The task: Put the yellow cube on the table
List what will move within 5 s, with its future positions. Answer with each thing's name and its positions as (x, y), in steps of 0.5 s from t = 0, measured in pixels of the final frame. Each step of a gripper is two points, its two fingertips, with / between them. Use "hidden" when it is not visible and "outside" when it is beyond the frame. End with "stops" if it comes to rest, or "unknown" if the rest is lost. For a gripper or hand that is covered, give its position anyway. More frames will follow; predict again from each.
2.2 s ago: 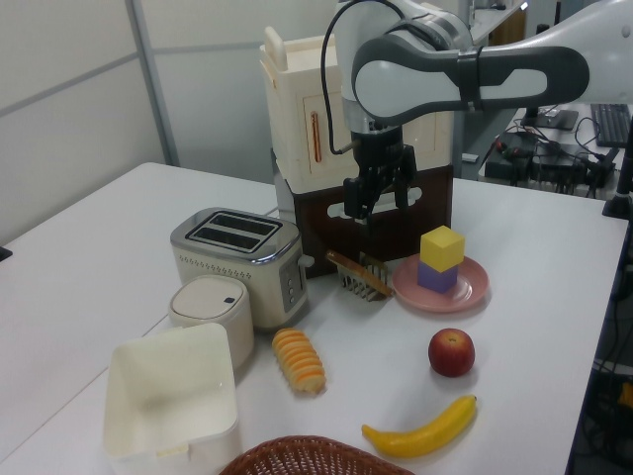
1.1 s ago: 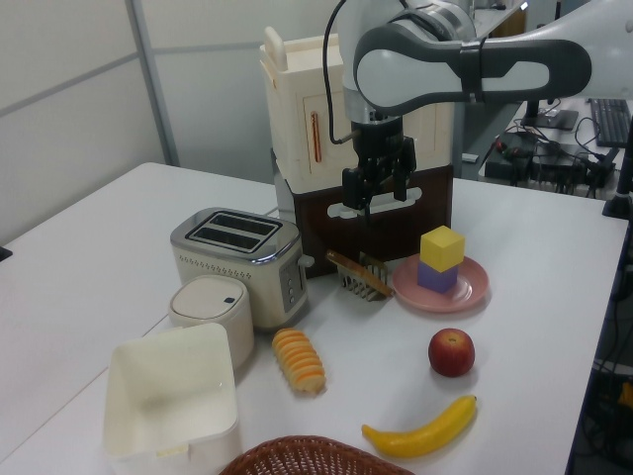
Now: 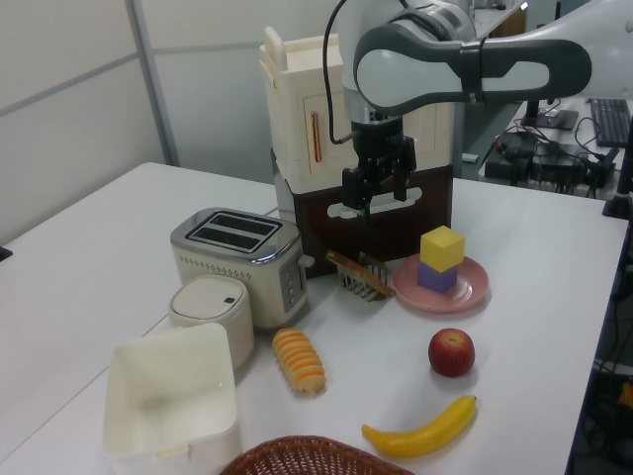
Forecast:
gripper: (399, 200)/(366, 224) (399, 200)/(366, 224) (399, 200)/(366, 224) (406, 198)/(373, 221) (441, 177)/(405, 196) (460, 179)/(422, 195) (445, 207)/(410, 223) (449, 218)/(416, 237) (453, 226)/(421, 246) (457, 225)/(426, 247) (460, 226)/(429, 248)

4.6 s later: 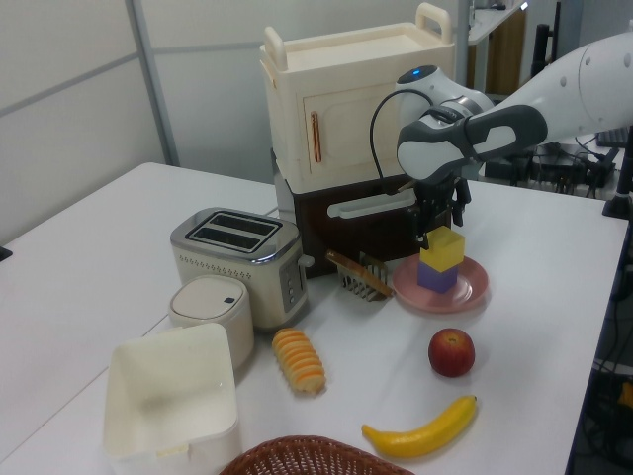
yellow cube: (442, 248) (442, 248) (445, 246) (441, 244) (418, 247) (389, 265) (369, 291) (360, 309) (352, 332) (339, 345) (338, 345)
gripper: (457, 225)/(426, 247) (461, 227)/(430, 248) (458, 235)/(438, 249) (456, 235)/(437, 249) (433, 230)/(413, 244) (391, 259)/(370, 274) (378, 277)/(358, 294) (369, 296)/(350, 316) (370, 295)/(344, 324) (369, 296)/(340, 329) (377, 260)/(346, 291)

